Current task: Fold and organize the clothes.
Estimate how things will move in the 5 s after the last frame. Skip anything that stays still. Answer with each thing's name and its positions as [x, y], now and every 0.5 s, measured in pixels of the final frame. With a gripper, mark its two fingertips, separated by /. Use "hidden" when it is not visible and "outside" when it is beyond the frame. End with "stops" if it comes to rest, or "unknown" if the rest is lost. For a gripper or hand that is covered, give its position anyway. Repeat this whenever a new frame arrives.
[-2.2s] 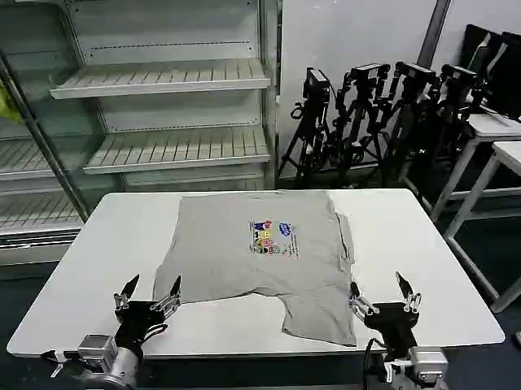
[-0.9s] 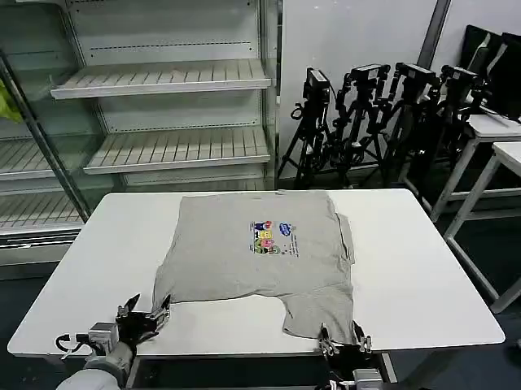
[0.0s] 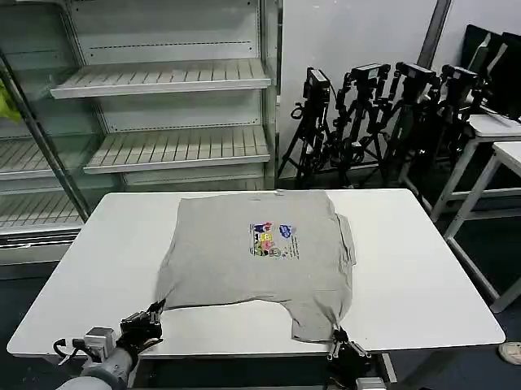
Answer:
gray printed shirt: [262, 256] [262, 264] [264, 258] [265, 253] [265, 253] [265, 252] [265, 252] [265, 252] [265, 252] [265, 255] [270, 274]
robot's left gripper: [161, 297]/[162, 297] [148, 303]/[149, 303] [152, 288]/[153, 288] [159, 272]/[160, 272] [167, 270]/[168, 271] [154, 272]/[183, 276] [154, 277]/[185, 280] [170, 288]/[178, 289] [178, 294]/[179, 294] [179, 298]/[180, 298] [174, 309]/[175, 309]
robot's right gripper: [336, 323]/[336, 323] [355, 326]/[355, 326] [376, 292]/[376, 292] [367, 262]/[367, 262] [349, 249]/[349, 249] [323, 250]/[350, 243] [326, 251]/[354, 245] [339, 263]/[368, 260] [349, 276]/[349, 276] [347, 281]/[347, 281] [361, 296]/[361, 296]

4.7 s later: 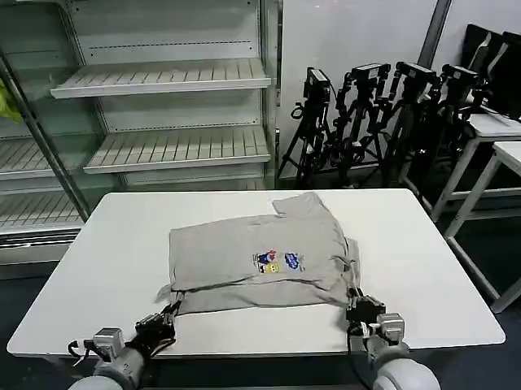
gray printed shirt: [267, 262] [272, 283] [274, 289] [274, 289] [274, 289] [274, 289] [274, 289] [272, 289] [269, 289] [267, 288] [265, 289]
robot's left gripper: [176, 300]/[177, 300] [175, 320]/[175, 320] [153, 317]/[185, 322] [122, 283]/[157, 282] [145, 254]/[176, 254] [168, 243]/[195, 244] [167, 243]/[190, 243] [183, 247]/[184, 247] [185, 248]/[186, 248] [180, 238]/[181, 238] [173, 235]/[174, 235]
robot's right gripper: [352, 285]/[352, 285] [359, 309]/[370, 307] [354, 316]/[387, 310] [364, 272]/[399, 268] [339, 230]/[368, 226] [331, 209]/[356, 205] [320, 209]/[342, 207] [323, 218]/[323, 218] [320, 221]/[320, 221] [322, 210]/[322, 210] [329, 203]/[329, 203]

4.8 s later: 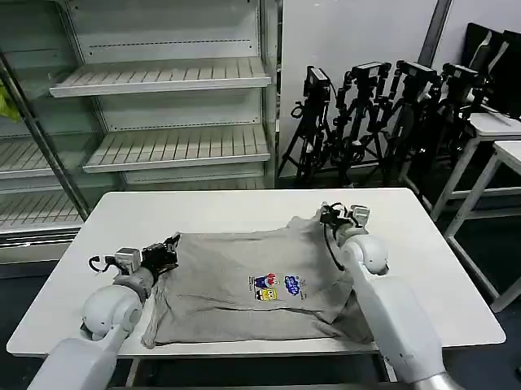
gray printed shirt: [265, 287] [264, 292] [263, 300] [263, 305] [263, 305] [264, 305] [265, 305] [238, 306] [227, 306] [241, 305] [254, 304]
robot's left gripper: [176, 233]/[177, 233] [169, 242]/[170, 242] [171, 265]/[172, 265] [153, 274]/[182, 284] [144, 280]/[175, 284] [171, 295]/[172, 295] [178, 299]/[179, 299] [166, 298]/[167, 298] [118, 278]/[119, 277] [187, 273]/[187, 272] [251, 274]/[252, 273]
robot's right gripper: [325, 204]/[325, 204] [340, 211]/[340, 211] [356, 248]/[356, 248] [345, 274]/[375, 272] [355, 281]/[387, 280] [357, 287]/[390, 287] [359, 288]/[392, 289] [364, 288]/[398, 289] [363, 286]/[397, 288] [362, 292]/[396, 294] [361, 294]/[394, 295]

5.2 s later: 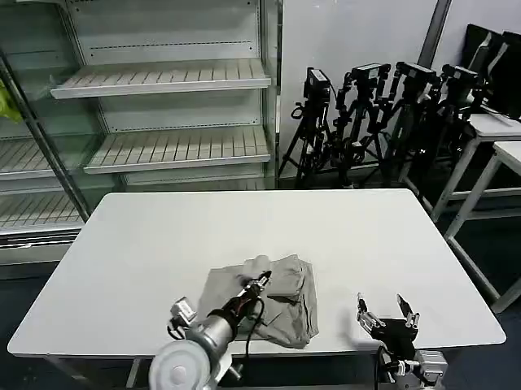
gray printed shirt: [260, 303] [260, 303] [260, 303] [260, 303] [260, 303] [262, 303] [263, 303] [252, 302] [205, 292] [158, 273] [197, 266]
robot's left gripper: [265, 272]/[265, 271] [269, 273]/[287, 259] [234, 265]/[255, 254] [194, 285]/[216, 277] [206, 294]/[227, 287] [230, 290]/[231, 290] [234, 285]/[235, 285] [232, 280]/[232, 280] [189, 270]/[189, 270] [119, 234]/[120, 234] [216, 251]/[217, 251]
robot's right gripper: [361, 293]/[394, 294] [360, 292]/[393, 293] [354, 289]/[386, 290] [347, 292]/[378, 292] [351, 295]/[384, 295] [354, 295]/[388, 295] [355, 294]/[389, 294] [355, 295]/[389, 295] [351, 292]/[385, 292] [347, 287]/[380, 288] [357, 287]/[392, 289]

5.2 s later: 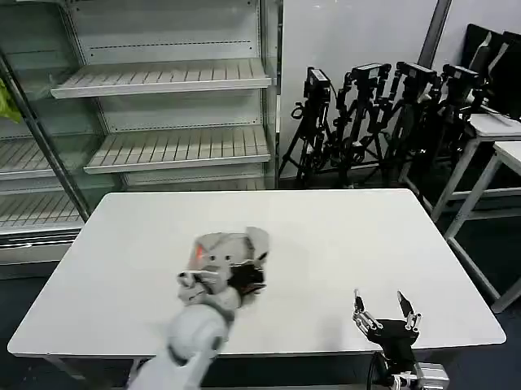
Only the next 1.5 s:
gray printed shirt: [225, 266] [239, 265] [253, 264] [266, 262]
robot's left gripper: [257, 249]/[259, 250] [288, 235]/[316, 241] [258, 225]/[289, 232] [192, 244]/[228, 248]
robot's right gripper: [359, 289]/[394, 291] [365, 281]/[402, 282] [362, 270]/[399, 270] [348, 271]/[385, 269]

